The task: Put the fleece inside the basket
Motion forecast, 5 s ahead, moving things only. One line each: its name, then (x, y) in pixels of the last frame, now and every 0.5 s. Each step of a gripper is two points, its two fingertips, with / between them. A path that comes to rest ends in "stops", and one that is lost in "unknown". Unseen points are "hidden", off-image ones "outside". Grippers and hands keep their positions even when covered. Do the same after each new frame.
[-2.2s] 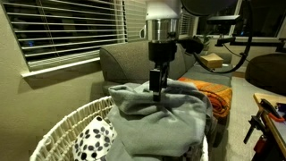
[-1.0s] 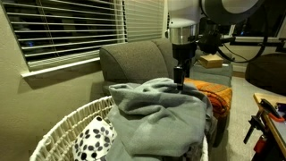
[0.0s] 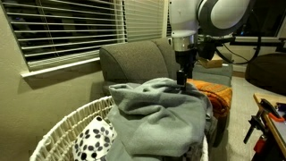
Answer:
grey fleece blanket: (158, 120) (158, 120) (158, 120) (158, 120) (158, 120) (158, 120) (156, 120) (153, 119) (148, 116) (140, 112) (131, 113)
black robot gripper: (182, 90)/(188, 83) (179, 93)/(185, 86) (177, 96)/(182, 89) (174, 99)/(179, 91) (175, 98)/(177, 94) (173, 94)/(175, 92) (169, 86)/(170, 84) (165, 78)/(166, 77) (157, 73)/(158, 71) (141, 65)/(143, 64) (126, 69)/(128, 67)

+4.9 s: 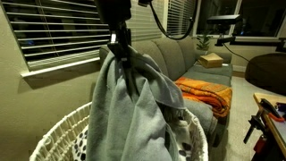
grey fleece blanket: (132, 112) (128, 115) (127, 120) (126, 124) (125, 128) stops
black robot gripper: (126, 68)/(129, 66) (124, 78)/(127, 76) (122, 83)/(126, 79) (119, 87)/(126, 81) (116, 91)/(125, 84) (124, 94)/(133, 86) (133, 96)/(141, 87) (142, 99)/(149, 89) (151, 100)/(157, 91) (159, 101)/(166, 92) (167, 104)/(174, 95)

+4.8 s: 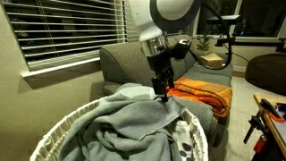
black robot gripper: (164, 102)/(172, 93) (170, 107)/(177, 98) (174, 108)/(181, 99) (171, 103)/(178, 95) (166, 102)/(173, 93) (165, 106)/(171, 97) (166, 109)/(173, 101) (168, 110)/(173, 103) (168, 109)/(172, 104) (168, 107)/(170, 105) (158, 102)/(160, 100)

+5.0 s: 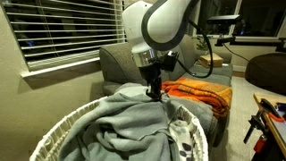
black robot gripper: (158, 102)/(160, 100) (146, 104)/(148, 102) (144, 105)/(148, 100) (143, 105)/(149, 98) (143, 105)/(150, 96) (148, 102)/(155, 94) (153, 100)/(159, 92) (152, 99)/(159, 91) (151, 100)/(158, 93) (150, 102)/(156, 95) (152, 101)/(155, 97)

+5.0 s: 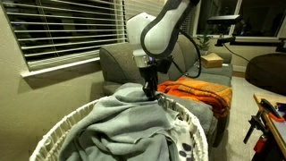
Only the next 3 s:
black robot gripper: (152, 101)/(155, 97) (152, 97)/(154, 95) (146, 91)/(148, 90) (139, 90)/(141, 89) (131, 95)/(134, 93) (127, 102)/(130, 100) (125, 110)/(129, 107)

